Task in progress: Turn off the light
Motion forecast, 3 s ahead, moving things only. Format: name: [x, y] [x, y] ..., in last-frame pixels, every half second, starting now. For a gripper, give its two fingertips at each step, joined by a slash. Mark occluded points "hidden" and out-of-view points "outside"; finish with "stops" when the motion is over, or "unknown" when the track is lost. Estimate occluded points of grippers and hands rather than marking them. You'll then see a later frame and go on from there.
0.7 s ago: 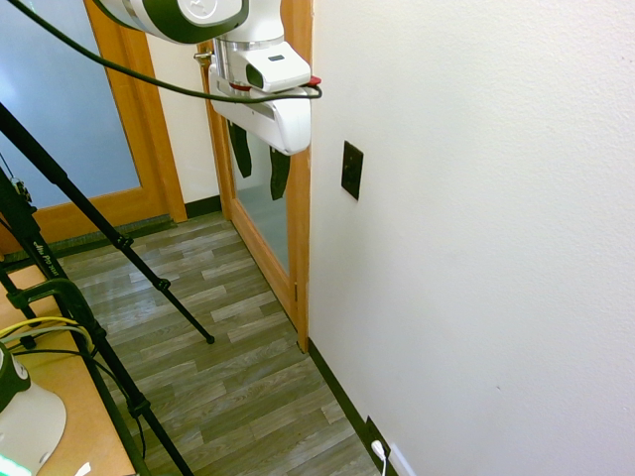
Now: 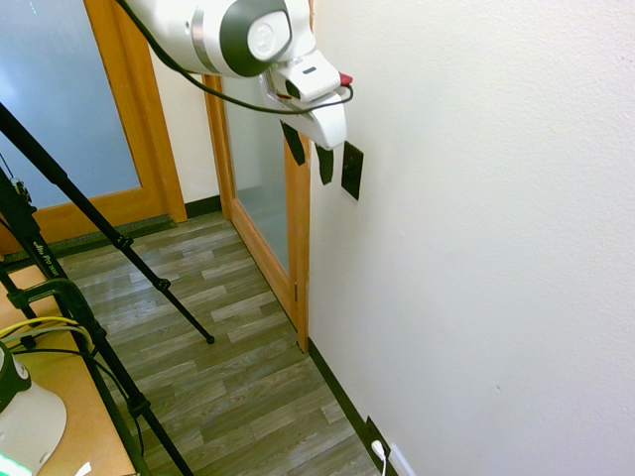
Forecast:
gripper: [327, 179]/[305, 163] [353, 179]/[332, 164] [363, 175]/[343, 161] [362, 174]/[352, 166] [359, 170]/[356, 168] [357, 172]/[357, 172] [355, 178]/[355, 178]

